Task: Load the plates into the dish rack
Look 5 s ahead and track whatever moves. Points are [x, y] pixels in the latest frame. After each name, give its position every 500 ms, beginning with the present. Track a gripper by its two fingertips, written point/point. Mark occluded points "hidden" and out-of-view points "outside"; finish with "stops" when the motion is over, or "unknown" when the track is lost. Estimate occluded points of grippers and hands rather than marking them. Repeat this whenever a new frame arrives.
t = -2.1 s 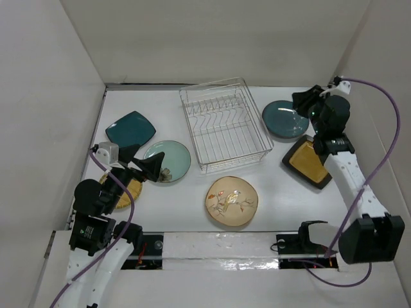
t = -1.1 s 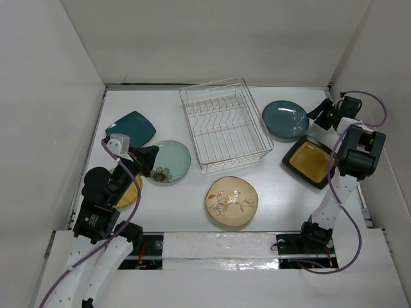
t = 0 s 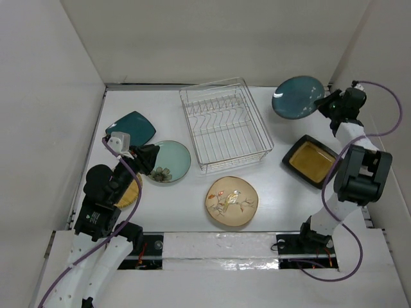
round dark teal plate: [298, 98] [276, 94] [254, 90] [245, 99] stops
beige bird-pattern plate: [232, 201] [232, 201] [232, 201] [232, 201] [232, 201] [232, 201] [229, 201] [221, 200] [214, 138] hidden hidden
right gripper: [315, 102]/[318, 107] [288, 96]/[291, 100] [261, 90]/[265, 92] [247, 98]/[251, 95] [257, 107]/[261, 90] [253, 171]/[260, 176] [244, 193]/[252, 196] [240, 191]/[245, 194] [235, 134]/[239, 139] [232, 98]/[236, 101] [231, 100]/[236, 100]

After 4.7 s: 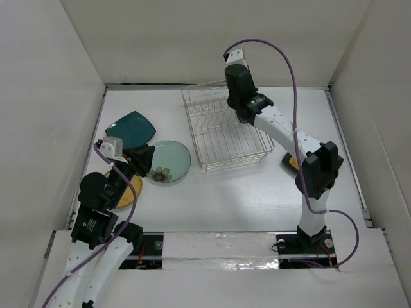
small round yellow plate: [120, 189] [120, 189] [120, 189] [120, 189] [120, 189] [119, 188] [133, 172] [174, 131] [215, 91] hidden hidden
left gripper: [155, 147]/[148, 145] [155, 147]/[148, 145] [155, 147]/[148, 145] [146, 145]/[140, 145] [138, 147]/[132, 146] [136, 150]/[129, 149] [137, 152]/[130, 151] [141, 154]/[132, 153] [144, 155]/[134, 154] [149, 157]/[138, 155] [149, 157]/[139, 155]
right gripper: [231, 99]/[236, 99] [231, 101]/[236, 101] [229, 110]/[236, 109] [197, 119]/[204, 130] [160, 163]/[167, 173] [136, 190]/[143, 195] [146, 174]/[151, 177] [184, 135]/[188, 138] [222, 96]/[225, 98] [228, 104]/[233, 104] [231, 112]/[235, 111]

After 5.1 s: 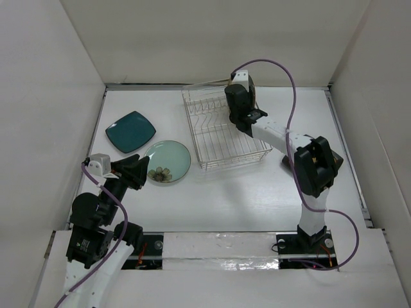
small round yellow plate: hidden [238, 116] [239, 127] [239, 130] [242, 110] [236, 103] [233, 103] stops
square black and amber plate: [312, 162] [312, 162] [312, 162] [312, 162] [312, 162] [312, 162] [312, 162] [312, 162] [312, 161] [310, 157] [304, 147]
left gripper: [149, 157]/[139, 155] [148, 158]/[138, 156] [147, 160]/[136, 157] [146, 160]/[136, 158] [146, 160]/[136, 158] [147, 159]/[136, 157] [148, 158]/[137, 156] [148, 158]/[137, 156] [142, 162]/[134, 160] stops
right gripper: [232, 113]/[236, 112] [242, 112]/[248, 114] [245, 130]/[252, 132] [244, 132]/[248, 133] [242, 113]/[247, 113] [234, 103]/[239, 103] [231, 103]/[236, 103] [242, 105]/[247, 109] [314, 160]/[319, 170] [316, 161]/[322, 171] [311, 163]/[313, 169]

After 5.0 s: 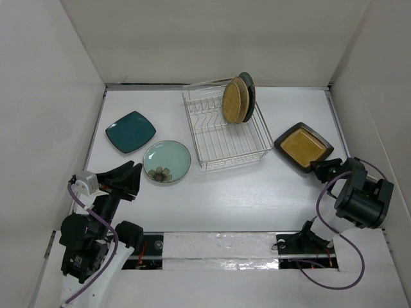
square black and amber plate: [304, 147] [303, 148] [328, 89] [233, 66] [228, 84] [223, 93] [220, 99] stops
left gripper: [142, 164]/[134, 162] [144, 162]/[135, 160] [148, 158]/[139, 156] [150, 155]/[141, 154] [149, 155]/[140, 154] [149, 155]/[140, 154] [148, 155]/[139, 154] [147, 153]/[140, 154] [144, 154]/[137, 154] [144, 155]/[137, 155] [140, 158]/[132, 157]
right gripper: [311, 163]/[313, 169] [309, 164]/[312, 171] [333, 111]/[331, 121] [249, 70]/[252, 78] [232, 81]/[237, 82] [224, 90]/[229, 90] [219, 96]/[224, 96] [200, 119]/[204, 131] [172, 185]/[175, 197] [165, 177]/[171, 180] [167, 176]/[171, 180]

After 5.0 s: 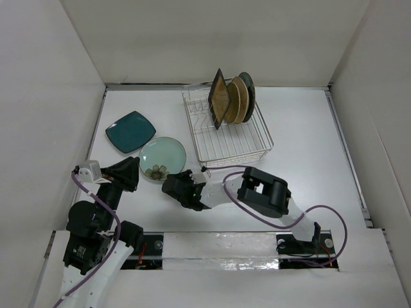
pale green flower plate: [162, 158] [163, 189] [183, 122] [198, 81] hidden hidden hidden [213, 105] stops
left gripper: [139, 158]/[132, 157] [138, 158]/[131, 158] [139, 158]/[132, 157] [141, 157]/[134, 156] [144, 155]/[136, 155] [145, 155]/[137, 154] [147, 154]/[139, 153] [154, 150]/[147, 149] [159, 136]/[154, 135] [126, 142]/[117, 136] [121, 156]/[117, 145]
right gripper: [168, 176]/[171, 180] [177, 202]/[180, 206] [193, 135]/[197, 139] [205, 97]/[209, 99] [207, 108]/[213, 108] [207, 107]/[213, 107] [206, 105]/[212, 106] [202, 96]/[212, 99] [218, 125]/[227, 141] [228, 150]/[238, 168] [227, 155]/[238, 173]

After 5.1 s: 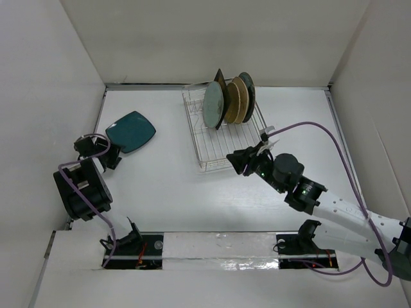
square dark teal plate: [130, 132] [132, 131] [134, 131] [147, 127] [160, 124] [170, 122] [177, 117] [207, 89] [211, 91] [209, 99] [207, 105]
left gripper: [121, 158]/[119, 148] [127, 155]/[126, 147] [132, 152]/[133, 147] [140, 148]/[139, 144] [148, 145]/[146, 141] [155, 142]/[151, 140] [159, 144]/[154, 142] [166, 142]/[158, 141] [168, 147]/[159, 146] [169, 151]/[159, 151] [170, 154]/[159, 154]
right gripper: [227, 156]/[238, 173] [230, 154]/[241, 171] [231, 152]/[242, 170] [213, 142]/[224, 155] [194, 132]/[207, 141] [180, 124]/[192, 128] [187, 118]/[195, 120] [215, 90]/[222, 93] [218, 90]/[223, 93] [213, 97]/[218, 98] [210, 102]/[215, 102]

